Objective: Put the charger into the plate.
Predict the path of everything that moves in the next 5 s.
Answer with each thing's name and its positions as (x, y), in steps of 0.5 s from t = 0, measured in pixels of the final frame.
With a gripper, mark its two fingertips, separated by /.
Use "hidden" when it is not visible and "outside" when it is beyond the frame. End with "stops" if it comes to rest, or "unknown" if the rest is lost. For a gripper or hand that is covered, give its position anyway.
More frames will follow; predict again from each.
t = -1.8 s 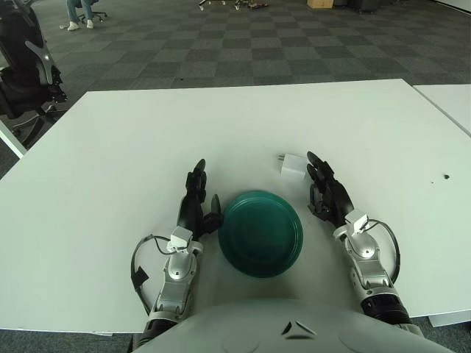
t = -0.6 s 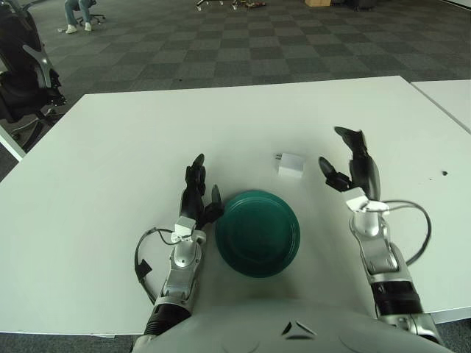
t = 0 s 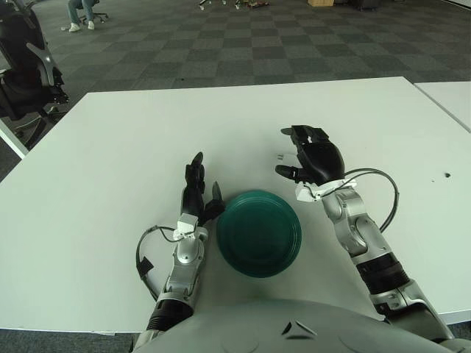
white charger: (293, 166) hidden hidden (292, 163) (293, 158) (293, 154) (295, 155) (296, 156) (293, 156) (289, 149) (284, 143)
left gripper: (216, 182)/(201, 153) (216, 181)/(202, 152) (217, 180)/(202, 151) (217, 179)/(202, 150) (218, 178)/(203, 150) (219, 177)/(203, 149) (219, 177)/(204, 149) (219, 177)/(206, 149) (220, 176)/(207, 149) stops
right gripper: (276, 169)/(281, 131) (274, 178)/(276, 143) (273, 183)/(274, 152) (279, 175)/(283, 151) (284, 170)/(287, 145) (288, 166)/(290, 141) (289, 168)/(293, 141) (291, 170)/(293, 143) (290, 171)/(288, 141) (286, 167)/(280, 135) (282, 163)/(273, 129)

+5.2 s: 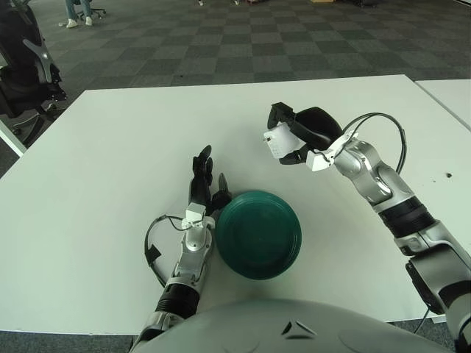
white charger: (283, 140) (270, 173) (264, 214) (262, 236) (260, 243) (256, 239) (255, 235) stops
left gripper: (222, 174)/(210, 146) (226, 175)/(215, 147) (229, 175)/(218, 147) (227, 176)/(219, 151) (224, 172)/(216, 149) (220, 171)/(211, 150) (215, 177)/(201, 154) (210, 186)/(190, 162) (208, 180)/(193, 156) (212, 179)/(204, 156) (210, 186)/(203, 160)
right gripper: (280, 161)/(269, 126) (278, 196)/(252, 160) (282, 232)/(240, 203) (283, 248)/(237, 228) (282, 255)/(236, 233) (274, 254)/(236, 224) (267, 248)/(239, 200) (262, 237)/(242, 168) (270, 192)/(253, 139) (306, 160)/(290, 128) (315, 162)/(301, 134)

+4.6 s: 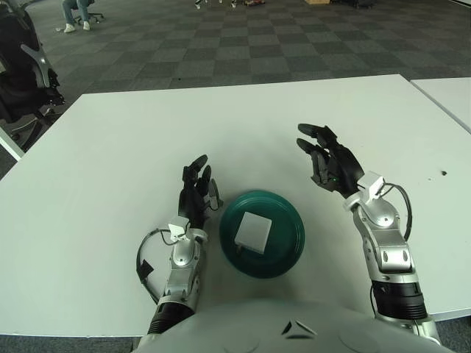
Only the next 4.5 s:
left gripper: (213, 179)/(206, 156) (209, 188)/(202, 162) (205, 197)/(199, 167) (202, 205)/(195, 173) (201, 204)/(193, 171) (200, 199)/(190, 168) (200, 196)/(189, 166) (199, 196)/(187, 165) (202, 197)/(189, 164) (205, 199)/(191, 164)
right gripper: (315, 155)/(299, 126) (315, 164)/(302, 135) (315, 172)/(305, 144) (315, 181)/(308, 153) (319, 175)/(320, 145) (322, 173)/(328, 141) (320, 176)/(326, 143) (316, 180)/(322, 147) (311, 181)/(314, 147) (308, 182)/(308, 146)

